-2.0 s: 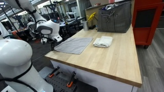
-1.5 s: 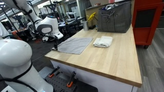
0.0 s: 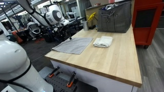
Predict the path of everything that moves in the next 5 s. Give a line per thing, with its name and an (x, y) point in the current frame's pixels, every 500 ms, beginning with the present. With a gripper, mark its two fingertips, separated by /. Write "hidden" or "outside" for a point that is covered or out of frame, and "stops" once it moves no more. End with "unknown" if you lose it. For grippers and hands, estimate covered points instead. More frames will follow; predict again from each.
grey towel: (74, 45) (74, 45) (74, 45) (74, 45) (75, 45) (75, 45) (73, 45) (69, 45) stops
gripper: (71, 39)/(71, 39) (77, 42)/(77, 42) (78, 43)/(78, 43) (79, 43)/(79, 43) (81, 43)/(81, 43) (82, 43)/(82, 43) (78, 43)/(78, 42) (67, 45)/(68, 42) (69, 45)/(71, 41) (73, 43)/(74, 42) (75, 43)/(75, 43)

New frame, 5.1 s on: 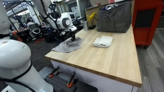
grey towel: (69, 45) (72, 45) (73, 45) (74, 45) stops
gripper: (75, 43)/(75, 43) (81, 43)/(81, 43) (85, 43)/(85, 42) (87, 42)/(87, 42) (88, 46)/(89, 44) (88, 47)/(90, 44) (88, 47)/(90, 44) (88, 42)/(90, 39) (82, 33)/(84, 30) (79, 27)/(78, 25) (76, 22)/(73, 22)

